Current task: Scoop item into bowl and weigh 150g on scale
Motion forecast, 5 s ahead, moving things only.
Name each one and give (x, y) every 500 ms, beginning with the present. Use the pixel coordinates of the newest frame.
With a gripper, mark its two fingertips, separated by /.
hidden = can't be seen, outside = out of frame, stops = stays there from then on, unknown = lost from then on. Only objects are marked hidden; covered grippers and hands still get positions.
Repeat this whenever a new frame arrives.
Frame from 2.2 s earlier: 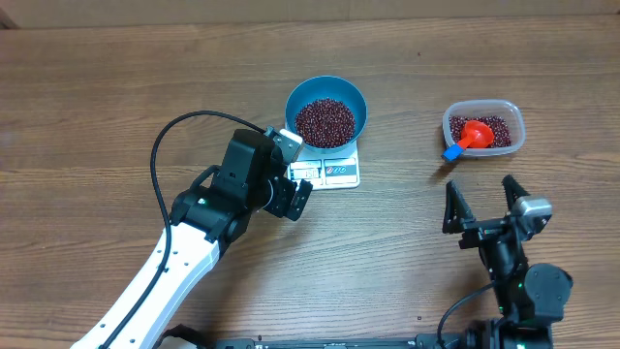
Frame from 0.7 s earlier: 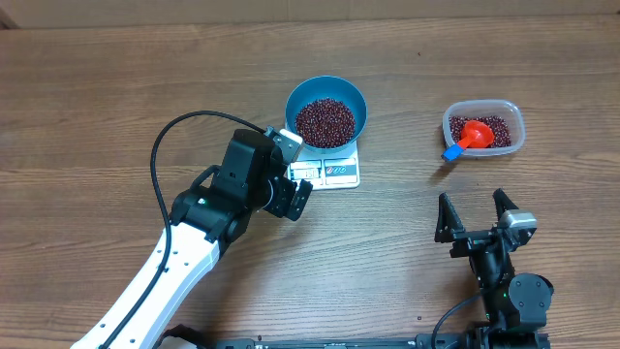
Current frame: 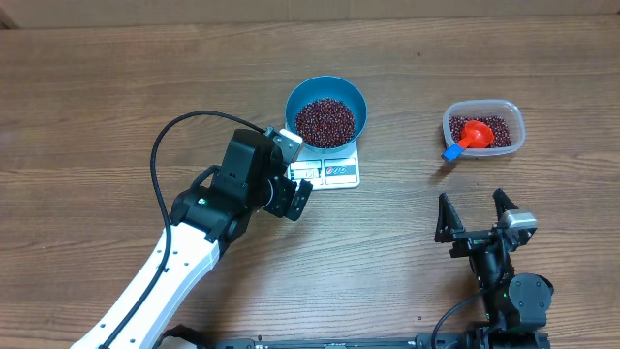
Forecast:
robot's left gripper: (264, 163)/(308, 186) (264, 163)/(307, 186) (264, 163)/(308, 186) (264, 163)/(307, 186) (264, 163)/(308, 186) (264, 163)/(308, 186) (264, 163)/(307, 186) (264, 163)/(308, 186) (264, 163)/(307, 186) (263, 165)/(307, 188) (191, 148)/(243, 157)

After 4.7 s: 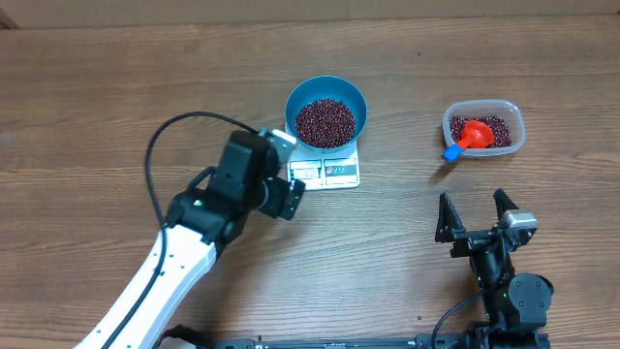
robot's left gripper: (252, 162)/(297, 183) (173, 161)/(227, 169) (170, 191)/(225, 198) (174, 201)/(227, 207) stops

